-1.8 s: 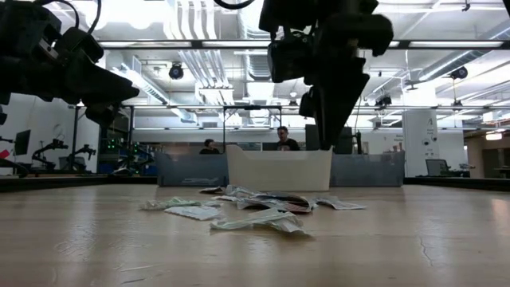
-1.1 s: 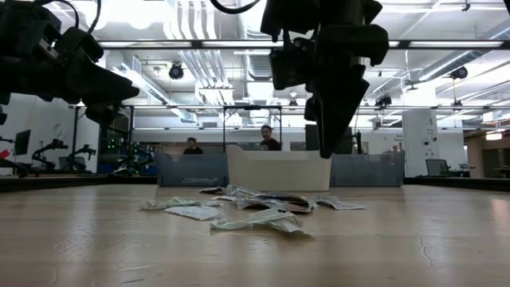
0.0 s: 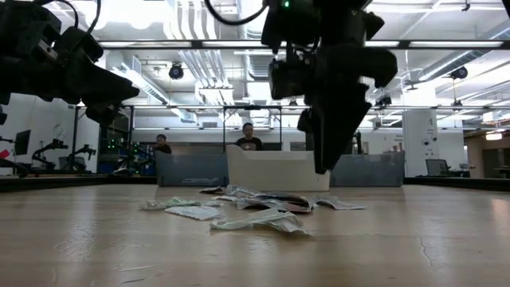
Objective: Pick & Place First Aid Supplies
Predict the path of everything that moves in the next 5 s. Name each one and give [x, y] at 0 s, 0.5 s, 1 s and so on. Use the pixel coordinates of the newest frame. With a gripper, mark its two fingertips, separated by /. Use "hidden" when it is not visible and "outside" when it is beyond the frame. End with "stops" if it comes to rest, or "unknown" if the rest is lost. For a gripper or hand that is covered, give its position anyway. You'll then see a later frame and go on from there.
flat white sachet: [340, 204] [338, 204] [352, 190] [365, 161] [333, 137] [308, 116] [333, 143] [353, 169] [352, 183] stops
robot's left gripper: [136, 96]/[130, 90] [136, 97]/[130, 91] [135, 98]/[130, 92] [135, 98]/[130, 92] [135, 99]/[130, 92] [135, 99]/[130, 92] [140, 103]/[137, 97] [141, 104]/[138, 98] [141, 104]/[138, 98] [141, 105]/[138, 99] [140, 108]/[137, 102]
robot's right gripper: [326, 168]/[320, 172] [336, 214]/[331, 213] [340, 211]/[339, 211] [363, 153]/[363, 153] [250, 119]/[250, 119] [314, 113]/[314, 113] [353, 140]/[353, 140] [355, 159]/[355, 159] [353, 160]/[356, 159] [338, 139]/[343, 139] [306, 103]/[309, 105]

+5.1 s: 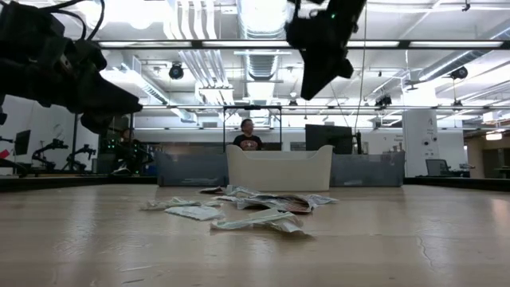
robot's right gripper: [304, 98]/[306, 100] [315, 84]/[315, 86] [310, 90]/[309, 92] [316, 152]/[309, 153] [313, 186]/[306, 184] [310, 202]/[304, 198] [309, 202]/[304, 199] [310, 201]/[310, 201] [316, 201]/[315, 200] [321, 197]/[315, 195] [327, 218]/[324, 216]

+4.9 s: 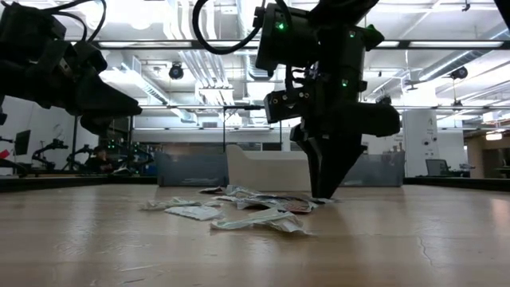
small white wipe packet: [321, 201] [333, 151] [311, 118] [280, 113] [289, 148] hidden hidden hidden hidden hidden hidden
robot's right gripper: [326, 216]/[321, 212] [336, 198]/[336, 198] [266, 72]/[266, 72] [282, 115]/[282, 115] [290, 149]/[290, 149] [291, 146]/[294, 145] [276, 95]/[277, 109] [293, 96]/[293, 108] [286, 169]/[286, 173] [296, 208]/[296, 207] [304, 208]/[304, 207]

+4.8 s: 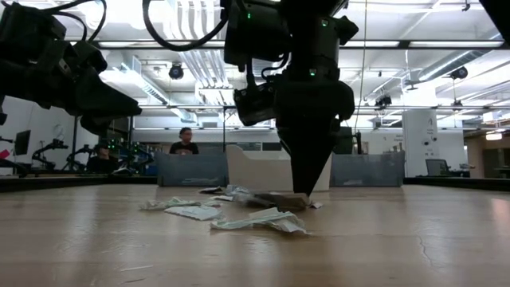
printed first aid sachet: [283, 199] [288, 200] [331, 203] [335, 203] [338, 203] [339, 203] [338, 202] [339, 193] [357, 157] [374, 122] [381, 111]
red and white sachet: [288, 204] [291, 204] [304, 203] stops
crinkled white wipe packet: [253, 199] [255, 199] [278, 196] stops
robot's right gripper: [302, 208]/[302, 206] [308, 208]/[308, 208] [332, 201]/[332, 201] [336, 196]/[336, 196] [334, 194]/[334, 194] [335, 193]/[332, 193] [343, 227]/[341, 225] [342, 209]/[342, 209] [351, 161]/[351, 161] [375, 124]/[375, 124] [384, 112]/[384, 112]

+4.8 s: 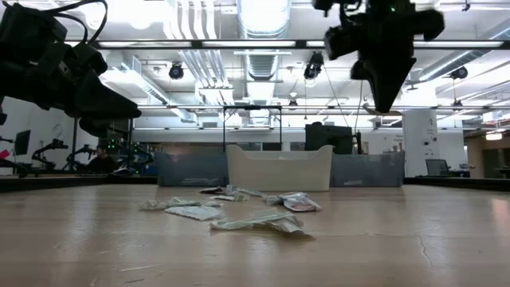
printed first aid sachet: [382, 112] [381, 110] [369, 120] [359, 135] [358, 143] [363, 156] [367, 179] stops
robot's right gripper: [382, 116]/[382, 116] [381, 111]/[381, 111] [368, 119]/[368, 119] [355, 136]/[355, 136] [362, 142]/[362, 142] [364, 153]/[364, 153] [365, 157]/[366, 156] [352, 129]/[354, 130] [340, 106]/[340, 108] [307, 77]/[311, 83] [287, 96]/[301, 105]

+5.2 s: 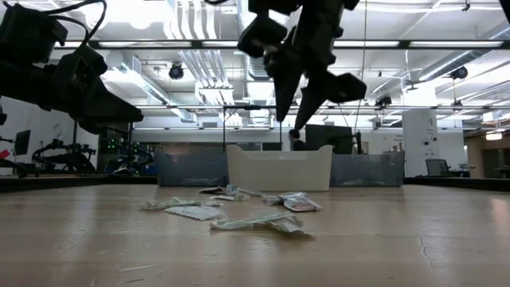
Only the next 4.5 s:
red and white sachet: [301, 203] [301, 203] [301, 203] [301, 202] [303, 202] [306, 204] [307, 205] [312, 208] stops
crinkled white wipe packet: [280, 199] [280, 199] [280, 199] [280, 199] [281, 197] [283, 199] [288, 198] [311, 193] [298, 168] [267, 83]
robot's right gripper: [282, 119]/[296, 126] [279, 175]/[295, 178] [278, 179]/[292, 181] [293, 195]/[306, 196] [302, 198]/[305, 198] [290, 185]/[301, 186] [297, 190]/[312, 191] [309, 210]/[317, 210] [302, 175]/[302, 175] [265, 88]/[265, 88]

